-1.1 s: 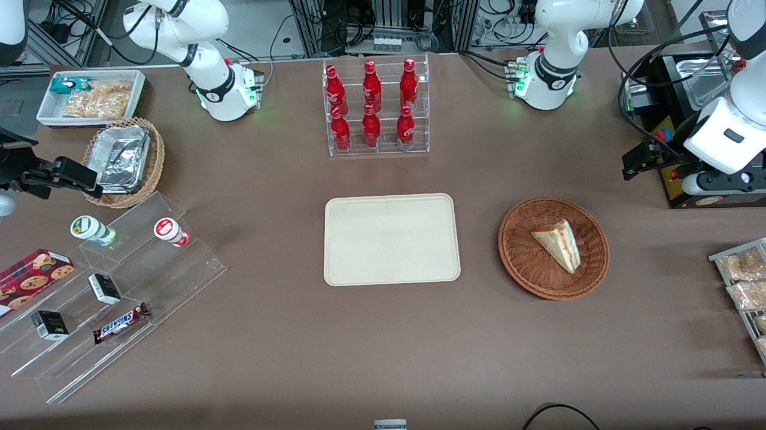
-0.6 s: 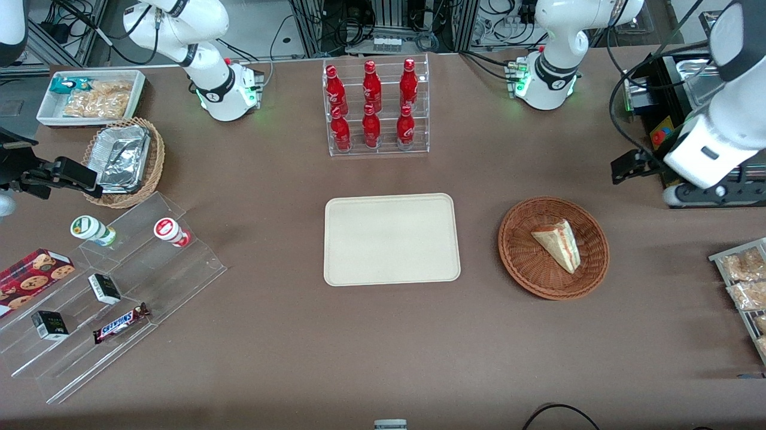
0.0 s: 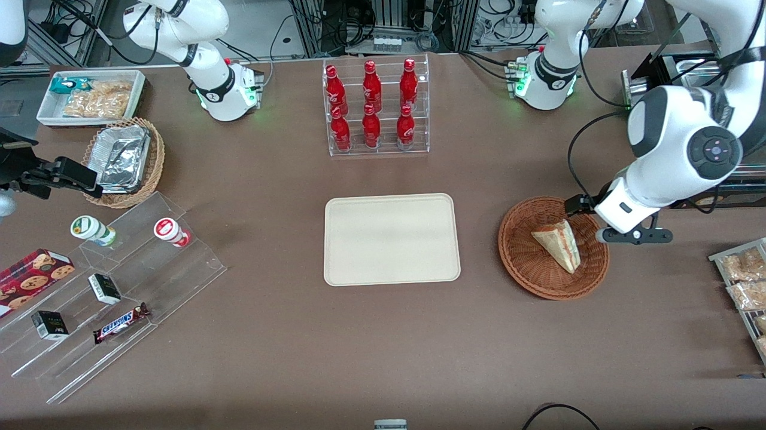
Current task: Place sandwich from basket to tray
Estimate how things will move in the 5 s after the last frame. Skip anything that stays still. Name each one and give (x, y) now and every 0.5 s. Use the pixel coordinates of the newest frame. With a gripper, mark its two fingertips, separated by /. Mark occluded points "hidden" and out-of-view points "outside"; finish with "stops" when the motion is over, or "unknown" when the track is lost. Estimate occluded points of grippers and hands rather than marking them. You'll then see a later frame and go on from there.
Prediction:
triangular sandwich: (559, 245) (559, 245) (559, 245) (559, 245) (559, 249) (541, 245) (483, 238) (408, 237) (385, 237) stops
gripper: (570, 214)/(609, 214) (556, 226)/(589, 221) (557, 239)/(579, 220) (551, 243)/(568, 221) (551, 241)/(560, 231) (546, 229)/(551, 227) (484, 218)/(490, 217) (406, 216)/(411, 216) (381, 219)/(385, 219) (385, 224)/(390, 223) (384, 225)/(395, 223)

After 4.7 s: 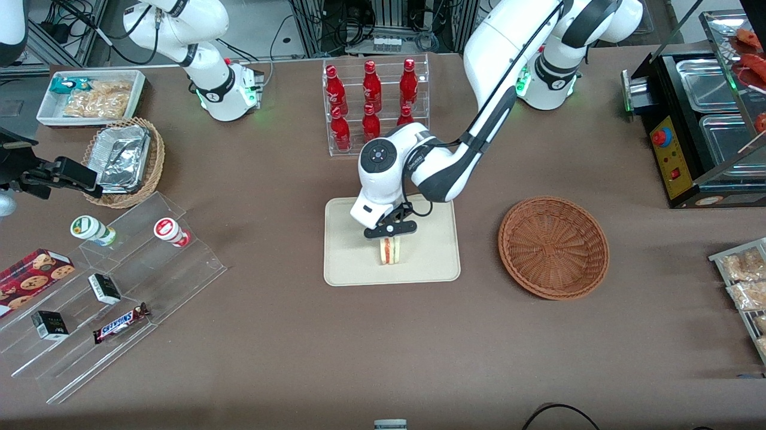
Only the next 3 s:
gripper: (386, 225)/(391, 224) (379, 226)/(400, 222) (383, 225)/(417, 215) (429, 239)/(464, 223) (494, 240)/(531, 226) (566, 198)/(610, 194) (628, 175)/(677, 175)

